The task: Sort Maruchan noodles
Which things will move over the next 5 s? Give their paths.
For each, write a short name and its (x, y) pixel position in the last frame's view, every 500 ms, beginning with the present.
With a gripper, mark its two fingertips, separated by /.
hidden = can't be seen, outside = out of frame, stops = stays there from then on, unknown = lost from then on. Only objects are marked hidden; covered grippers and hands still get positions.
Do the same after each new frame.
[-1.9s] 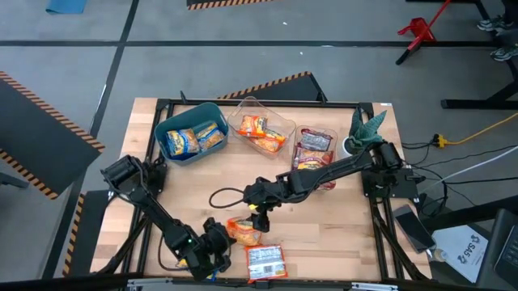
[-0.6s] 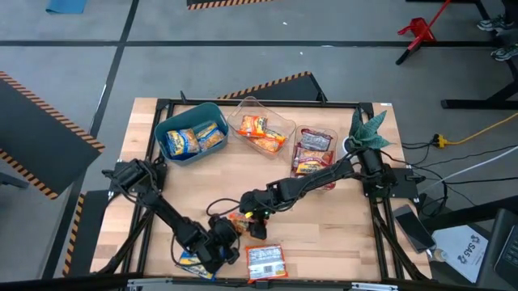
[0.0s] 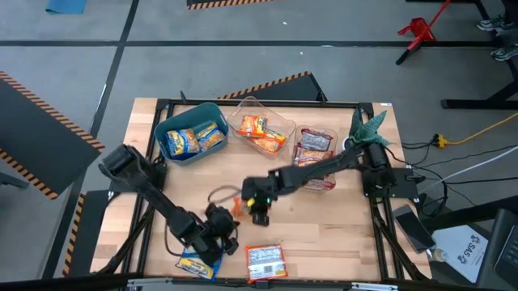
orange Maruchan noodle packet: (246, 207) (255, 168) (263, 129) (268, 135) (270, 138) (272, 138) (271, 137) (270, 139) stops
robot's left gripper: (241, 225)/(241, 225) (231, 191)/(231, 191) (232, 187)/(232, 187) (232, 190)/(232, 190) (232, 190)/(232, 190) (232, 190)/(232, 190) (232, 190)/(232, 190) (232, 188)/(232, 188) (235, 187)/(235, 187) (232, 205)/(232, 205) (223, 227)/(223, 227)
robot's right gripper: (250, 214)/(250, 209) (252, 134)/(255, 131) (262, 120)/(268, 121) (269, 127)/(274, 129) (263, 128)/(274, 130) (279, 133)/(291, 129) (286, 139)/(286, 139) (274, 150)/(274, 150) (276, 144)/(276, 144) (259, 129)/(259, 129) (264, 196)/(264, 196)

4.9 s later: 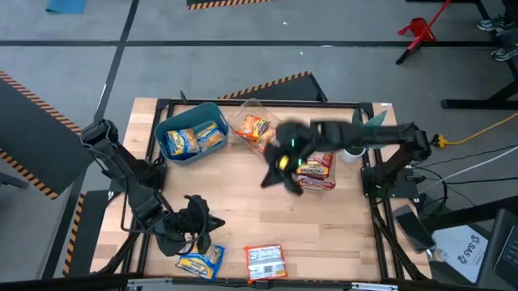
orange noodle packet with white label: (265, 263) (265, 263) (265, 263) (263, 255) (257, 238) stops
robot's left gripper: (225, 222)/(225, 222) (219, 238)/(219, 238) (222, 243)/(222, 243) (228, 242)/(228, 242) (233, 233)/(233, 233) (242, 222)/(242, 222) (244, 224)/(244, 224) (243, 238)/(243, 238) stops
robot's right gripper: (262, 187)/(262, 187) (278, 231)/(278, 231) (282, 248)/(282, 248) (275, 258)/(275, 258) (262, 225)/(262, 225) (262, 212)/(262, 212) (263, 226)/(263, 226) (265, 232)/(265, 232) (267, 238)/(268, 229) (270, 231)/(277, 221) (268, 235)/(276, 227)

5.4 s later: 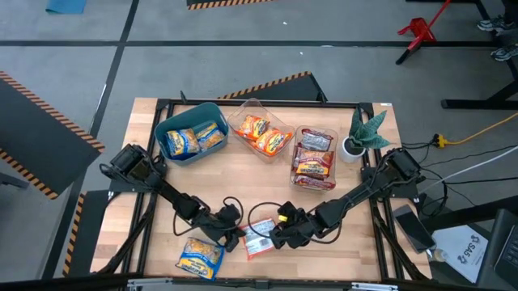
orange noodle packet with white label: (260, 238) (260, 241) (256, 237) (253, 225) (256, 168) (258, 128) (256, 123) stops
robot's left gripper: (240, 235)/(240, 235) (242, 233)/(242, 233) (245, 225)/(245, 225) (239, 208)/(239, 208) (231, 192)/(231, 192) (232, 185)/(232, 185) (231, 179)/(231, 179) (231, 180)/(231, 180) (218, 220)/(218, 220) (213, 261)/(213, 261) (223, 262)/(223, 262)
robot's right gripper: (269, 232)/(277, 225) (261, 238)/(268, 233) (263, 236)/(264, 236) (260, 221)/(260, 221) (263, 168)/(263, 168) (271, 119)/(272, 119) (263, 122)/(263, 122) (255, 110)/(261, 109) (250, 113)/(255, 107) (246, 126)/(250, 119) (246, 126)/(250, 120)

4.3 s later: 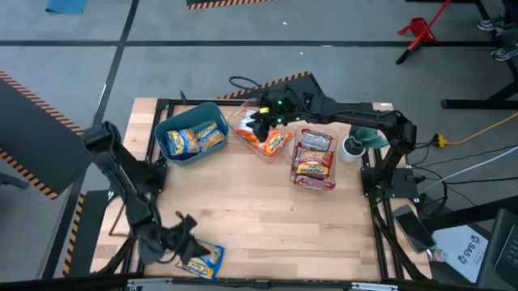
blue Maruchan noodle packet: (201, 259) (201, 259) (201, 259) (201, 259) (201, 259) (201, 259) (208, 247) (215, 234) (223, 222) (232, 211) (236, 206)
robot's left gripper: (211, 251)/(211, 251) (221, 264)/(221, 264) (226, 261)/(226, 261) (229, 254)/(229, 254) (238, 216)/(238, 216) (231, 211)/(231, 211) (207, 252)/(207, 252) (195, 266)/(195, 266) (216, 232)/(216, 232) (235, 206)/(235, 206) (228, 209)/(228, 209)
robot's right gripper: (246, 124)/(250, 117) (246, 126)/(250, 119) (247, 127)/(251, 121) (247, 126)/(251, 120) (245, 120)/(249, 113) (243, 125)/(246, 118) (243, 152)/(245, 145) (244, 155)/(246, 147) (243, 156)/(245, 148) (246, 154)/(248, 147) (244, 172)/(244, 163)

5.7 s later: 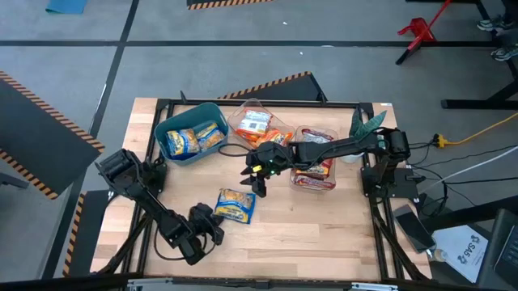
blue Maruchan noodle packet: (236, 206) (236, 206) (237, 205) (233, 210) (233, 209) (233, 207) (233, 205) (231, 203) (221, 190) (208, 155) (205, 125)
robot's left gripper: (223, 219)/(223, 219) (224, 211)/(224, 211) (225, 211)/(225, 211) (223, 216)/(223, 216) (224, 214)/(224, 214) (225, 212)/(225, 212) (226, 211)/(226, 211) (228, 214)/(228, 214) (218, 204)/(218, 204) (209, 201)/(209, 201) (205, 191)/(205, 191)
robot's right gripper: (240, 183)/(241, 175) (232, 182)/(233, 173) (238, 181)/(240, 173) (238, 194)/(238, 180) (234, 201)/(234, 186) (233, 207)/(235, 191) (236, 207)/(237, 199) (236, 205)/(236, 203) (224, 192)/(224, 191) (211, 154)/(211, 153) (209, 122)/(210, 121)

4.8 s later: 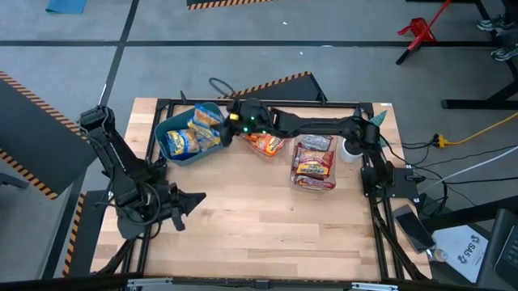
robot's left gripper: (206, 195)/(206, 195) (204, 189)/(204, 189) (203, 188)/(203, 188) (203, 188)/(203, 188) (204, 189)/(204, 189) (206, 194)/(206, 194) (212, 200)/(212, 200) (229, 195)/(229, 195) (204, 142)/(204, 142) (203, 142)/(203, 142) (201, 153)/(201, 153)
robot's right gripper: (211, 127)/(212, 126) (209, 122)/(210, 121) (198, 126)/(200, 124) (202, 120)/(207, 115) (206, 92)/(211, 84) (228, 75)/(232, 66) (270, 74)/(273, 64) (323, 84)/(324, 74) (359, 103)/(358, 94) (352, 125)/(349, 119) (344, 130)/(344, 125)

